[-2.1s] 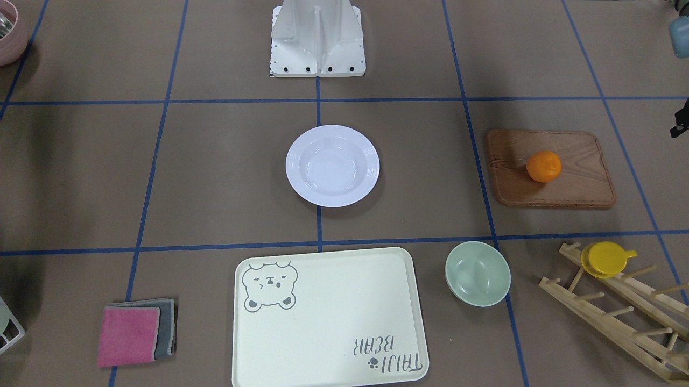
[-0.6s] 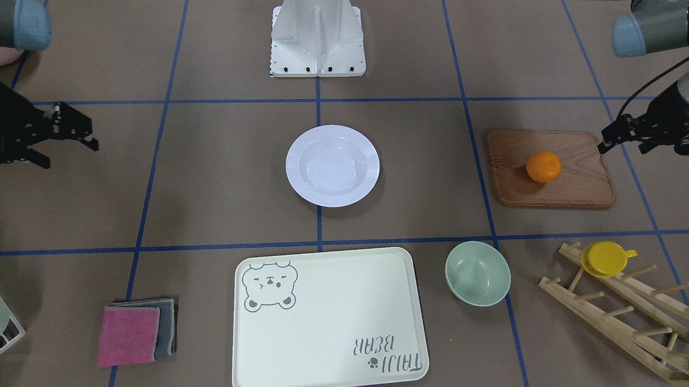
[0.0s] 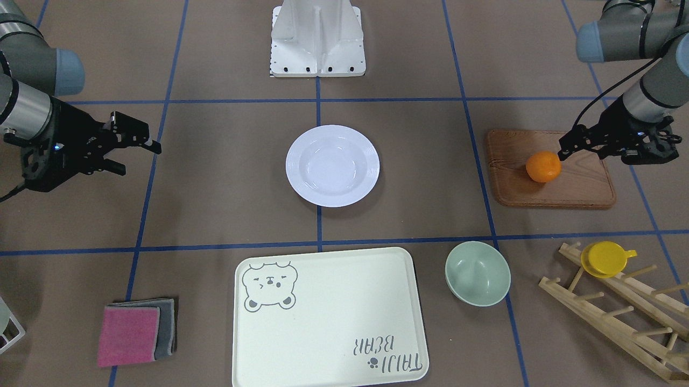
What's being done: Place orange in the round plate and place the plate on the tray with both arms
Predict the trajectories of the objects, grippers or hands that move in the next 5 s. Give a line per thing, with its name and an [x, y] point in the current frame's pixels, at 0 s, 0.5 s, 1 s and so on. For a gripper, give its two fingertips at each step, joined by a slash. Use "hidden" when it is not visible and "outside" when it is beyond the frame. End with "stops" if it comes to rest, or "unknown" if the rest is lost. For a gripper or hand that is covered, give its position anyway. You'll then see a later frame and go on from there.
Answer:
orange: [544, 167] [544, 167] [544, 167] [544, 167] [540, 166] [518, 162] [496, 159] [424, 149] [368, 143] [357, 147] [346, 151]
robot's left gripper: [598, 156]/[562, 157] [584, 169]/[549, 170] [572, 178]/[538, 180] [564, 176]/[531, 177] [562, 170]/[531, 171] [553, 168]/[528, 171] [519, 161]/[492, 164] [426, 143]/[397, 150] [376, 141]/[346, 147] [365, 142]/[334, 148] [371, 144]/[334, 151]
robot's right gripper: [160, 150]/[127, 170] [183, 148]/[153, 168] [187, 146]/[157, 166] [189, 145]/[158, 165] [189, 144]/[159, 165] [190, 144]/[160, 165] [207, 140]/[177, 162] [219, 147]/[193, 168] [254, 144]/[231, 162] [278, 133]/[257, 151] [283, 129]/[263, 148]

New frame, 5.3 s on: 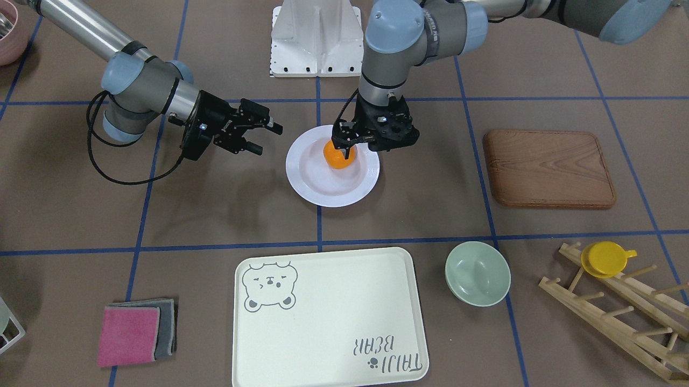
orange: [340, 154] [347, 158] [348, 158] [349, 157] [352, 157] [362, 155] [364, 154] [365, 171] [367, 189] [359, 238] [350, 282]
white round plate: [333, 166] [333, 166] [334, 165] [336, 165] [339, 164] [348, 163] [353, 163] [350, 177] [347, 191] [338, 237] [329, 278]
robot's left gripper: [387, 149]/[349, 155] [428, 153]/[388, 156] [435, 154]/[395, 156] [438, 154]/[398, 156] [439, 154]/[398, 156] [442, 155]/[402, 158] [445, 154]/[405, 157] [472, 155]/[430, 157] [530, 160]/[485, 159] [570, 165]/[522, 163] [572, 166]/[525, 164]
robot's right gripper: [281, 132]/[262, 151] [284, 142]/[266, 160] [293, 148]/[276, 165] [305, 149]/[286, 165] [312, 151]/[297, 163] [315, 152]/[307, 159] [314, 152]/[313, 153] [312, 153]/[311, 154] [307, 169]/[306, 170] [303, 205]/[302, 205] [298, 243]/[298, 243]

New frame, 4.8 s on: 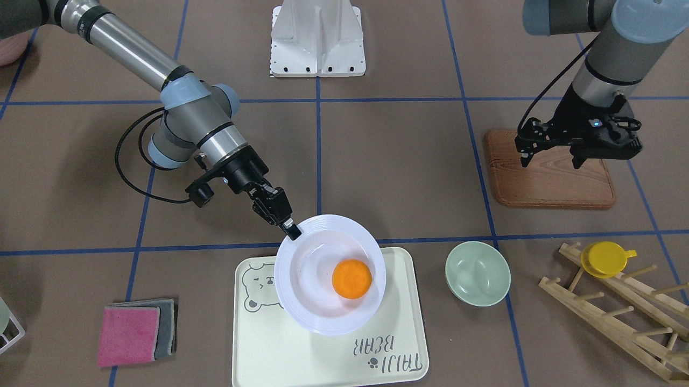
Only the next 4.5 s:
orange: [352, 278] [346, 291] [343, 298] [342, 301] [342, 293] [342, 286] stops
white round plate: [331, 274] [326, 285] stops
robot's left gripper: [572, 166]/[524, 164] [572, 166]/[525, 164] [572, 165]/[525, 163] [573, 165]/[525, 163] [574, 165]/[526, 164] [577, 164]/[530, 162] [634, 157]/[584, 151] outside/[641, 132] outside/[671, 125] outside/[678, 119]
robot's right gripper: [298, 235]/[297, 236] [299, 250]/[298, 250] [301, 249]/[300, 249] [304, 249]/[296, 249] [302, 241]/[277, 241] [283, 219]/[247, 219] [204, 210]/[156, 214] [72, 200]/[15, 214] outside outside

